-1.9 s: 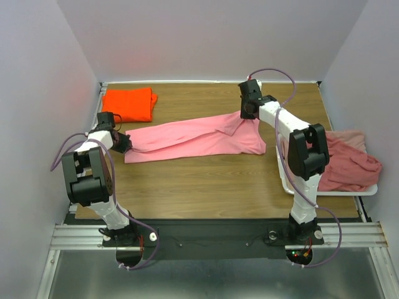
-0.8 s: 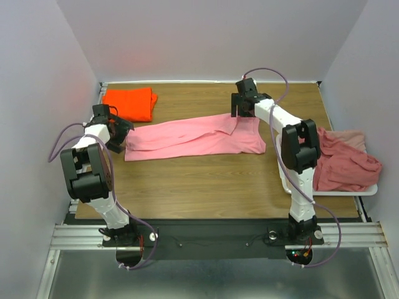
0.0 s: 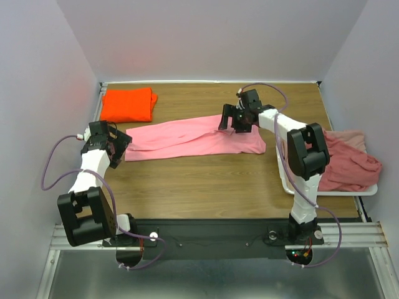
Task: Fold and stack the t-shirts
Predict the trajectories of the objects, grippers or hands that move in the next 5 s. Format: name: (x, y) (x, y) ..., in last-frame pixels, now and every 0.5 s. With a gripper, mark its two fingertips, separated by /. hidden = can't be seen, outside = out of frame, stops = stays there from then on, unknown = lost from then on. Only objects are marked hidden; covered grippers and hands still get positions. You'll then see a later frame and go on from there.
pink t-shirt: (201, 137) (201, 137) (201, 136) (201, 136) (201, 136) (201, 136) (201, 136) (200, 135) (195, 127) (201, 142) (201, 144)
robot's left gripper: (120, 160)/(130, 142) (117, 160)/(128, 142) (118, 162)/(129, 144) (131, 159)/(142, 143) (134, 150)/(146, 134) (134, 139)/(144, 123) (128, 126)/(139, 110) (139, 149)/(153, 136) (153, 158)/(167, 145) (210, 188)/(225, 177) (207, 193)/(226, 183)
robot's right gripper: (218, 129)/(234, 131) (214, 124)/(230, 127) (206, 108)/(221, 112) (219, 116)/(236, 118) (225, 139)/(242, 141) (226, 140)/(244, 142) (229, 141)/(246, 143) (227, 136)/(244, 139) (213, 114)/(229, 115) (198, 99)/(211, 99) (196, 98)/(209, 98)

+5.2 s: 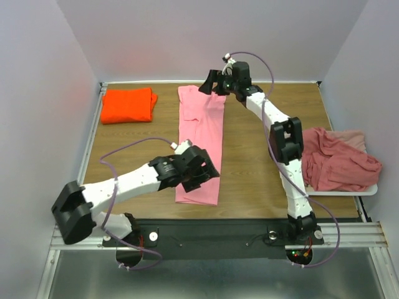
pink t-shirt: (201, 144) (201, 144) (201, 144) (201, 144) (200, 145) (201, 146) (202, 150) (202, 150) (202, 151) (203, 153) (204, 148)
robot's left gripper: (199, 186)/(218, 175) (159, 202)/(175, 187) (176, 199)/(184, 193) (178, 198)/(179, 197) (178, 198)/(178, 198) (177, 199)/(177, 199) (176, 201)/(176, 201) (178, 205)/(178, 205) (178, 206)/(178, 205) (179, 207)/(179, 206) (181, 209)/(182, 209)
robot's right gripper: (198, 90)/(211, 90) (212, 161)/(230, 159) (206, 192)/(222, 189) (208, 196)/(220, 194) (214, 197)/(217, 196) (219, 199)/(219, 199) (221, 204)/(227, 203) (211, 208)/(217, 206) (216, 208)/(218, 206) (224, 208)/(224, 208) (225, 208)/(225, 208)

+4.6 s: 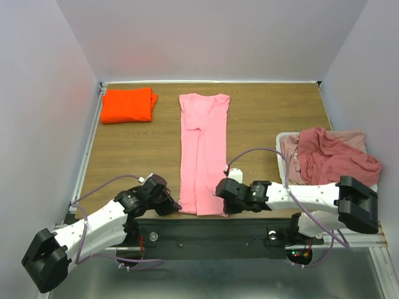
pink t-shirt: (203, 154) (204, 146) (204, 138) (204, 132) (204, 130) (204, 130) (204, 130) (204, 130) (205, 140) (207, 144) (210, 143)
robot's left gripper: (179, 207)/(180, 207) (182, 206)/(183, 205) (185, 162)/(186, 162) (185, 132)/(185, 132) (187, 131)/(187, 130) (178, 136)/(194, 126) (172, 157)/(188, 147) (183, 164)/(187, 161) (188, 170)/(188, 170) (192, 182)/(192, 182) (191, 148)/(191, 148)
robot's right gripper: (226, 209)/(226, 209) (222, 202)/(222, 202) (223, 161)/(223, 161) (224, 134)/(224, 134) (223, 131)/(223, 131) (217, 129)/(230, 128) (221, 149)/(240, 150) (221, 162)/(230, 164) (228, 173)/(228, 173) (237, 177)/(237, 177) (236, 140)/(236, 140)

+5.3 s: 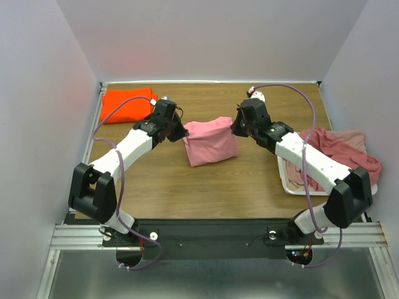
pink t-shirt: (210, 141) (210, 139) (209, 137) (209, 137) (210, 136) (198, 128) (169, 110) (150, 99) (140, 93) (133, 94) (132, 99)
robot's left gripper: (188, 134)/(188, 134) (187, 125)/(187, 125) (174, 129)/(191, 120) (177, 139)/(193, 132) (186, 144)/(196, 140) (182, 129)/(182, 129) (158, 97)/(158, 97) (134, 81)/(135, 81) (135, 76)/(135, 76) (116, 86)/(116, 86) (103, 95)/(121, 96)
robot's right gripper: (233, 126)/(233, 126) (230, 117)/(230, 117) (221, 114)/(237, 117) (229, 127)/(247, 130) (238, 138)/(256, 143) (245, 151)/(264, 155) (246, 153)/(266, 157) (249, 152)/(269, 156) stops

